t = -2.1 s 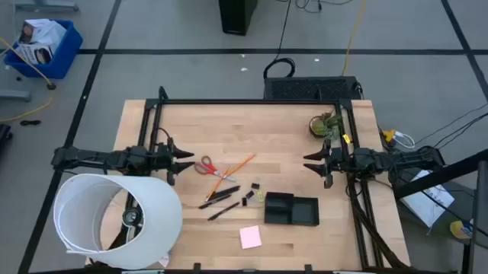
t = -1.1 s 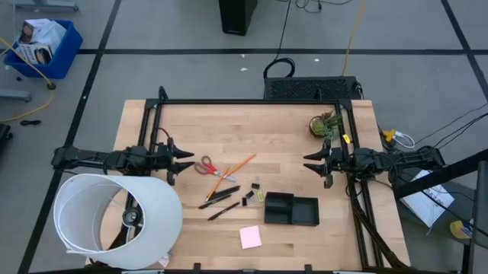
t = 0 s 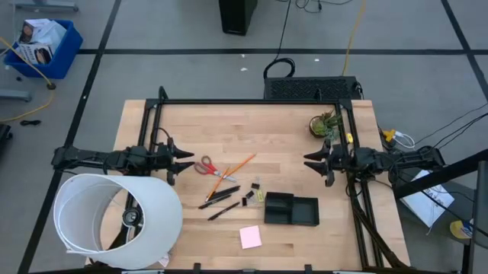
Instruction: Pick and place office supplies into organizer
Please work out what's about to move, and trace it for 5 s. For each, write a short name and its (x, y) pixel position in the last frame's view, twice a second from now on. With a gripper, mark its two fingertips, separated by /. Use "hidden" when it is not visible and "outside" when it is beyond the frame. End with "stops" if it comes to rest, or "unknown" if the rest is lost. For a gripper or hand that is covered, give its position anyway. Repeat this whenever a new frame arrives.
robot's right gripper: (304, 162)/(304, 157) (313, 149)/(312, 144) (300, 162)/(300, 157) (281, 170)/(281, 163) (256, 161)/(255, 154) (243, 161)/(241, 154) (233, 176)/(230, 167) (231, 175)/(228, 167) (232, 173)/(229, 166) (232, 172)/(230, 167) (231, 171)/(231, 170)

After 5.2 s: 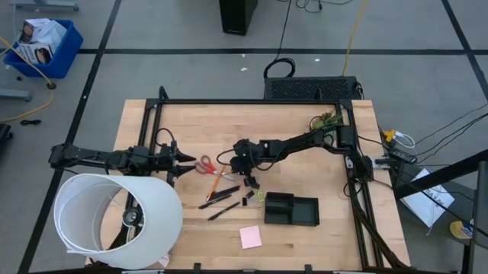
orange pencil: (236, 164) (232, 168) (229, 171) (242, 180) (259, 191) (274, 197) (279, 198) (278, 200) stops
robot's right gripper: (231, 170)/(230, 169) (226, 170)/(225, 169) (220, 177)/(220, 176) (221, 193)/(220, 191) (242, 197)/(242, 196) (269, 199)/(269, 197) (266, 199)/(266, 197) (265, 198)/(265, 196) (265, 198)/(265, 197) (262, 194)/(262, 192) (267, 196)/(266, 194)

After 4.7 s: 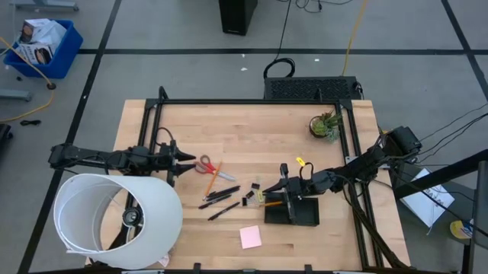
lamp with white shade: (118, 221) (118, 221) (118, 221) (118, 221) (118, 221) (118, 221) (118, 225) (118, 233) (118, 241) (118, 244) (117, 238)
robot's left gripper: (196, 158)/(196, 166) (196, 157)/(196, 164) (196, 157)/(196, 164) (196, 157)/(196, 164) (196, 157)/(196, 164) (196, 158)/(197, 163) (202, 163)/(204, 167) (216, 174)/(219, 178) (218, 185)/(222, 186) (208, 189)/(214, 191) (206, 189)/(213, 192)

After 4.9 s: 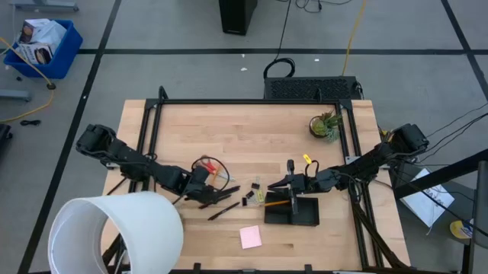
lamp with white shade: (116, 239) (120, 234) (124, 226) (128, 219) stops
robot's left gripper: (207, 189)/(213, 192) (205, 183)/(212, 186) (201, 185)/(207, 188) (199, 184)/(206, 187) (198, 187)/(208, 191) (200, 187)/(209, 191) (205, 188)/(215, 192) (202, 187)/(212, 190) (202, 187)/(207, 189) stops

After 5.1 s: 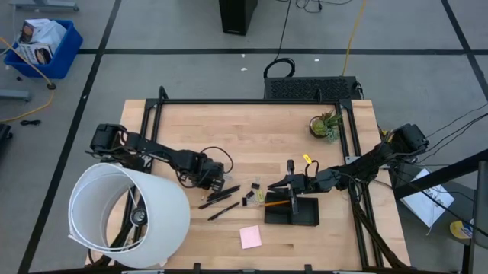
orange pencil: (211, 180) (223, 171) (242, 172) (255, 183) (256, 189) (254, 190) (253, 191) (257, 199) (262, 202) (270, 204) (271, 201)
lamp with white shade: (129, 216) (127, 221) (125, 225) (120, 233) (126, 224) (130, 217) stops
robot's left gripper: (208, 185)/(209, 185) (220, 180)/(221, 180) (242, 177)/(243, 178) (258, 185)/(258, 187) (261, 190)/(260, 191) (253, 190)/(252, 191) (257, 197)/(257, 197) (264, 206)/(263, 206) (269, 206)/(268, 207) (276, 202)/(274, 204) (278, 201)/(277, 203)

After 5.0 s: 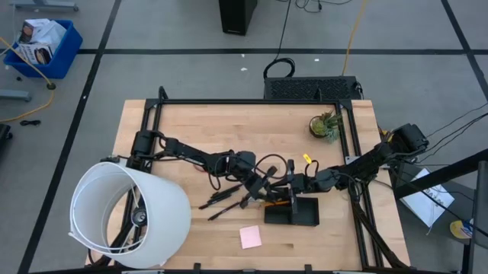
lamp with white shade: (130, 215) (130, 215) (130, 215) (130, 215) (130, 215) (130, 215) (130, 215) (129, 218) (126, 223) (123, 227) (121, 230)
robot's left gripper: (278, 201)/(277, 203) (276, 198)/(274, 201) (262, 178)/(260, 182) (241, 168)/(242, 171) (224, 166)/(225, 169) (224, 165)/(225, 167) (239, 161)/(240, 164) (247, 167)/(248, 170) (248, 174)/(248, 177) (247, 176)/(248, 179) (245, 181)/(246, 184)
robot's right gripper: (267, 187)/(267, 186) (267, 188)/(267, 187) (267, 187)/(267, 186) (267, 187)/(267, 186) (267, 187)/(267, 186) (267, 187)/(267, 186) (267, 187)/(267, 186) (268, 184)/(268, 183) (284, 151)/(284, 150) (289, 151)/(289, 151) (289, 152)/(289, 151)

